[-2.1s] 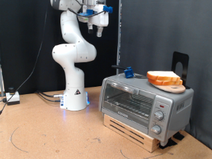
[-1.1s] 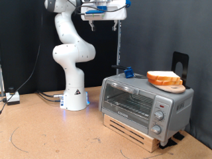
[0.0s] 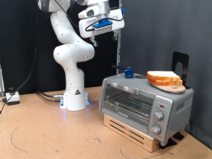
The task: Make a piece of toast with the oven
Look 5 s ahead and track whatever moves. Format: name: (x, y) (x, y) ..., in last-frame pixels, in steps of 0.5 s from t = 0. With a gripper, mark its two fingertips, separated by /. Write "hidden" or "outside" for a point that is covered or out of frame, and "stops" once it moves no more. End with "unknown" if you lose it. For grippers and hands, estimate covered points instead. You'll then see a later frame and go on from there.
glass oven door with handle: (125, 104) (125, 104) (125, 104) (125, 104) (125, 104) (125, 104) (124, 105) (123, 106) (121, 109) (120, 112) (118, 115)
gripper: (98, 45)/(114, 40) (100, 49)/(114, 42) (102, 64)/(116, 56) (103, 63)/(115, 53) (102, 77)/(114, 68) (103, 88)/(116, 80) (103, 92)/(116, 85) (97, 94)/(112, 87) (90, 98)/(106, 92) (86, 105)/(103, 100) (84, 112)/(102, 106)

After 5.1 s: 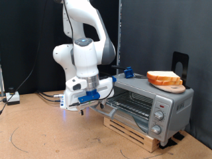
glass oven door with handle: (118, 116) (114, 122) (111, 127) (110, 131) (110, 132) stops
gripper: (83, 114)/(101, 108) (75, 124)/(94, 120) (73, 134)/(92, 131) (74, 142)/(93, 139) (62, 141)/(83, 138) (62, 135)/(82, 130) (81, 119)/(96, 106) (88, 101)/(100, 86) (97, 90)/(107, 74) (113, 75)/(115, 60) (118, 67)/(118, 53)

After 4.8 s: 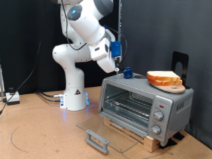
gripper: (118, 68)/(118, 55) (123, 64)/(121, 52) (128, 55)/(122, 45) (128, 54)/(124, 45) (126, 50)/(124, 43) (126, 51)/(124, 47) (125, 49)/(122, 46) (124, 50)/(122, 48) (125, 58)/(123, 55) (126, 64)/(124, 60) (127, 69)/(125, 65)

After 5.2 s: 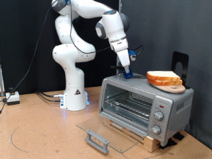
fork with blue grip block: (129, 73) (129, 73) (129, 73) (130, 73) (131, 70) (131, 63) (127, 61) (116, 63) (105, 63) (105, 63) (105, 67)
gripper: (128, 72)/(125, 68) (130, 75)/(127, 71) (130, 75)/(129, 73) (130, 75)/(129, 73) (131, 73)/(130, 70) (132, 65)/(130, 63) (126, 63)/(125, 61) (113, 65)/(114, 63) (103, 65)/(104, 63) (102, 64)/(103, 62) (102, 69)/(102, 66)

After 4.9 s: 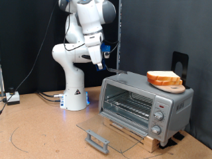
fork with blue grip block: (103, 66) (110, 71) (117, 73) (122, 70) (122, 71) (124, 71) (125, 71) (128, 70) (131, 70) (136, 73) (140, 75)
gripper: (101, 68)/(102, 65) (108, 73)/(108, 70) (115, 75)/(115, 72) (120, 72)/(120, 69) (120, 72)/(120, 69) (120, 73)/(120, 70) (123, 73)/(122, 70) (125, 69)/(125, 67) (128, 70)/(128, 68) (134, 75)/(134, 72) (138, 77)/(138, 74)

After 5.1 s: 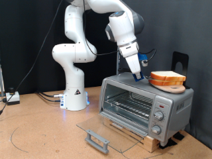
fork with blue grip block: (141, 76) (145, 74) (146, 72) (141, 70) (128, 67) (115, 67) (101, 68) (91, 69) (82, 70) (76, 79) (69, 89)
slice of bread: (167, 76) (168, 75) (168, 73) (163, 69) (150, 65) (137, 66) (124, 66) (113, 67) (105, 68) (99, 79) (93, 91)
gripper: (139, 77)/(138, 75) (142, 76)/(141, 73) (146, 73)/(145, 71) (139, 72)/(139, 69) (131, 69)/(131, 67) (117, 70)/(118, 67) (99, 70)/(102, 67) (82, 71)/(85, 68) (79, 73)/(81, 69) (70, 81)/(71, 77) (65, 92)/(67, 89)

